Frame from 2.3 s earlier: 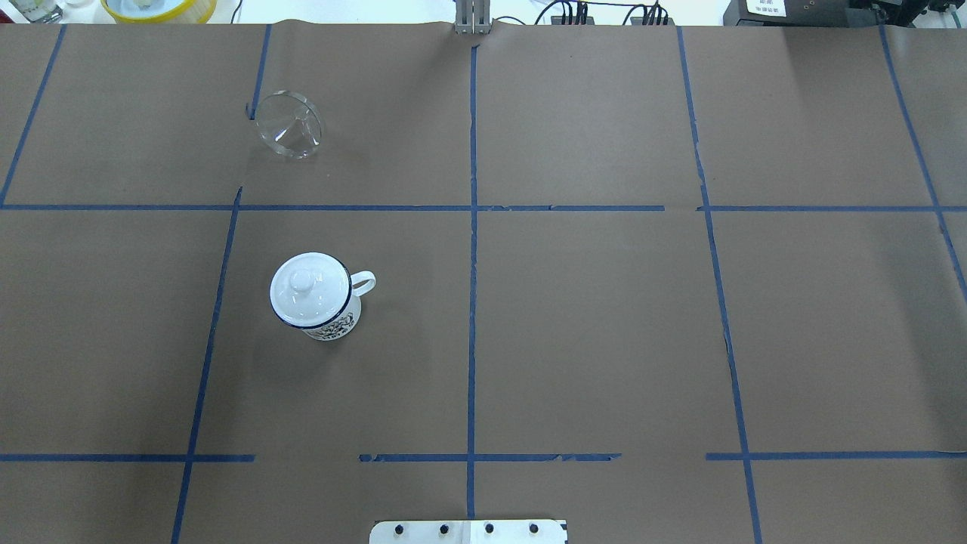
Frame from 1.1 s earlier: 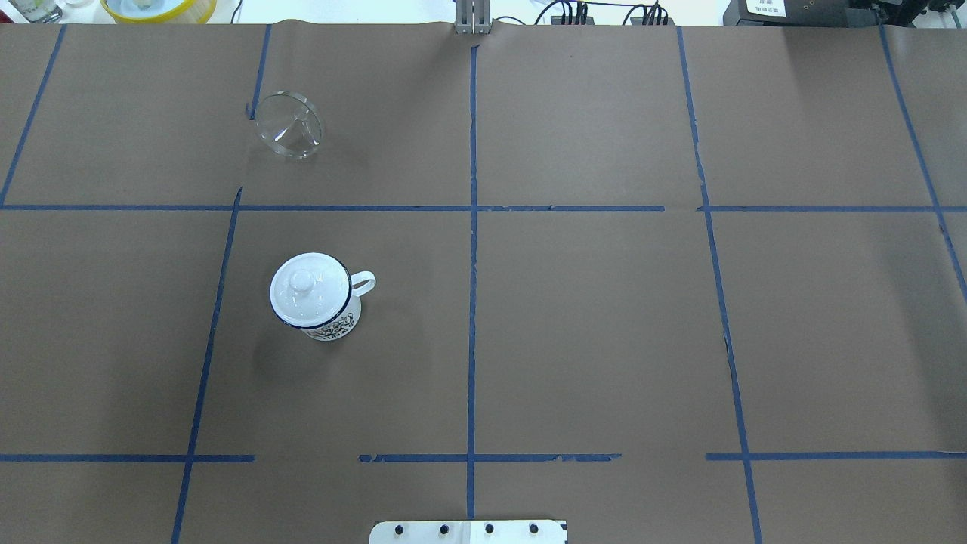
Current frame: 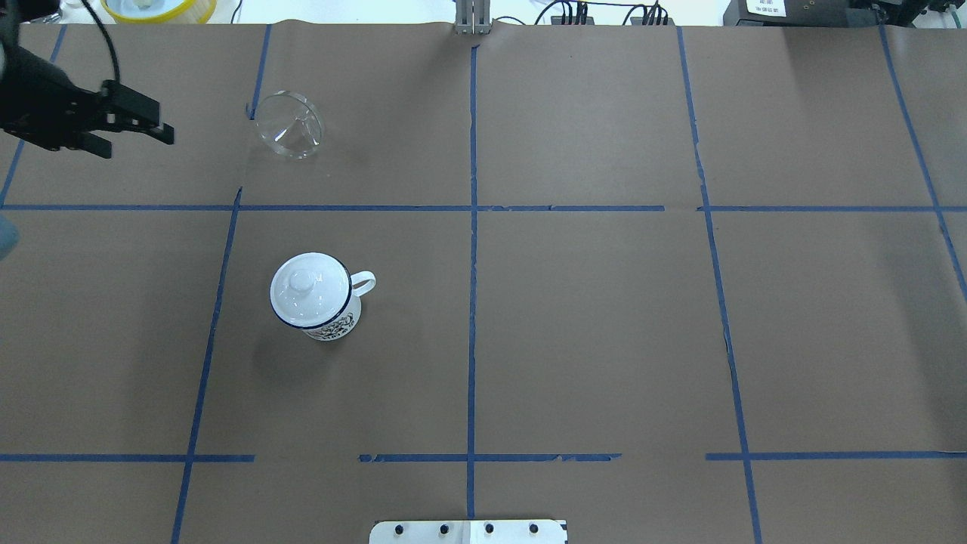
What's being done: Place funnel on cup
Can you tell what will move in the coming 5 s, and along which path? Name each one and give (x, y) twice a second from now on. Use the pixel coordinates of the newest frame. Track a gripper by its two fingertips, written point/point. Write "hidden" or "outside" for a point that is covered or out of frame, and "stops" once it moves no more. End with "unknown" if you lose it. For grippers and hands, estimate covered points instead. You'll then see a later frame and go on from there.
white round lid: (310, 289) (310, 289) (310, 289) (310, 289) (310, 289) (310, 289) (311, 289) (312, 289) (246, 298) (202, 326) (220, 362)
robot's left gripper: (116, 151)/(175, 139) (238, 208)/(303, 193) (271, 258)/(335, 242) (268, 279)/(331, 265) (271, 285)/(333, 271) (284, 285)/(326, 276) (290, 284)/(324, 277) (295, 282)/(318, 277) (232, 275)/(259, 271) (156, 323)/(183, 320) (203, 362)/(225, 359)

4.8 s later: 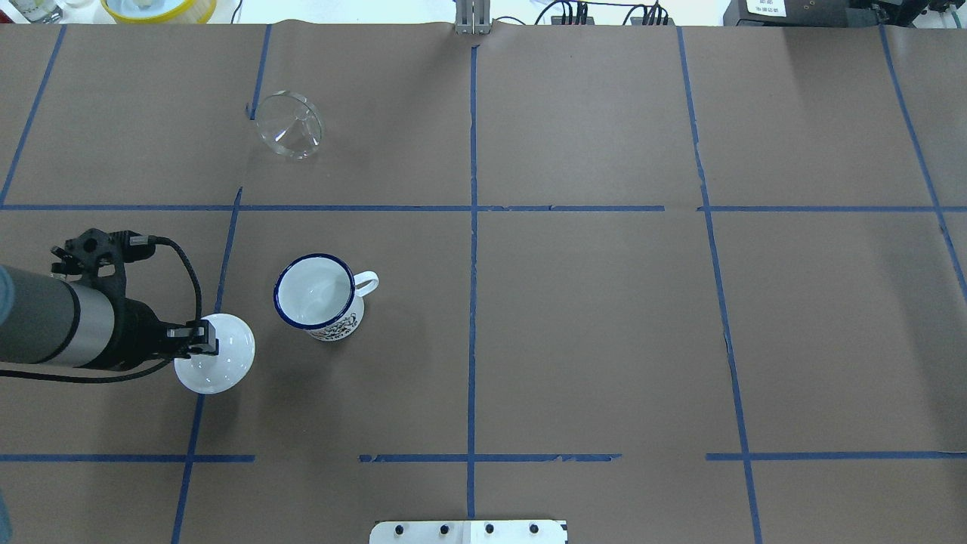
white round lid: (215, 354) (231, 378) (233, 382) stops
robot's left gripper: (192, 349)/(215, 346) (212, 377)/(233, 374) (214, 381)/(236, 378) (208, 384)/(245, 379) (195, 362)/(254, 349) (215, 280)/(263, 241) (271, 198)/(299, 146) (288, 142)/(301, 89) (286, 124)/(297, 74) (293, 108)/(299, 75) (294, 86)/(294, 84)

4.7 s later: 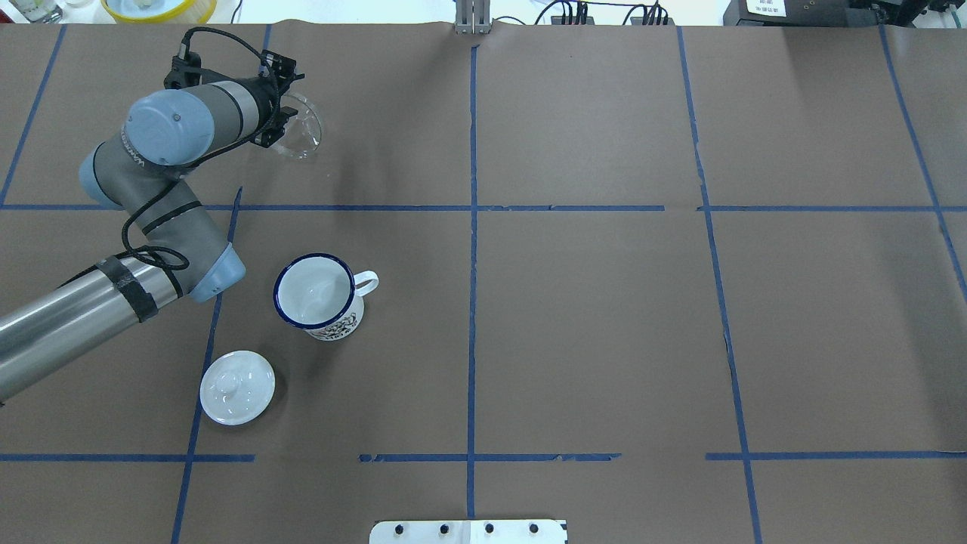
clear glass funnel: (287, 124) (288, 104) (283, 122) (276, 145) (277, 185) (294, 260) (299, 266) (305, 277) (310, 288) stops
robot's left gripper: (294, 98)/(297, 80) (294, 76)/(295, 74) (314, 36)/(315, 33) (320, 52)/(321, 49) (302, 164)/(304, 161) (333, 241)/(335, 239) (336, 249)/(339, 248) (340, 265)/(342, 264) (345, 274)/(347, 273) (340, 277)/(351, 271) (302, 269)/(355, 249)

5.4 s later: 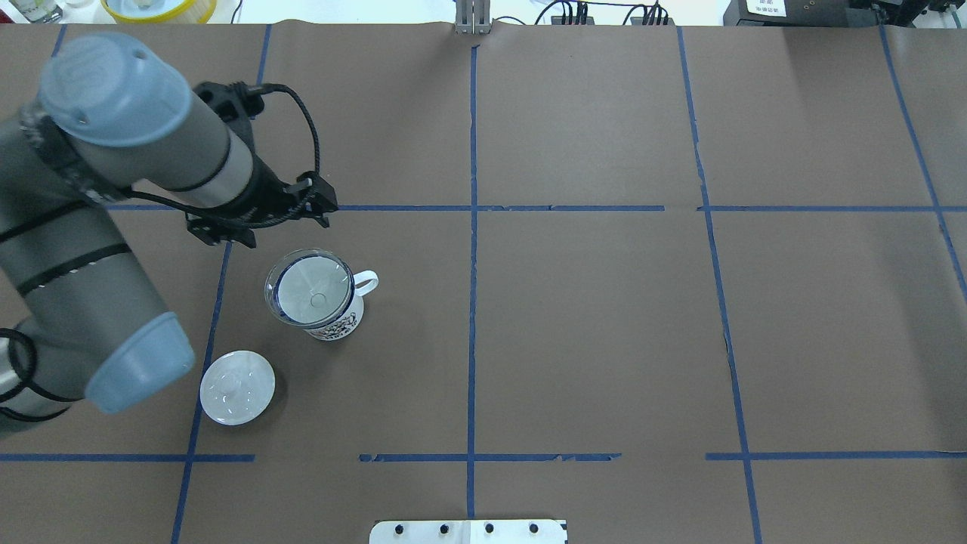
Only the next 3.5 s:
robot's left gripper: (207, 212)/(276, 200) (22, 157)/(93, 165) outside outside outside outside stops

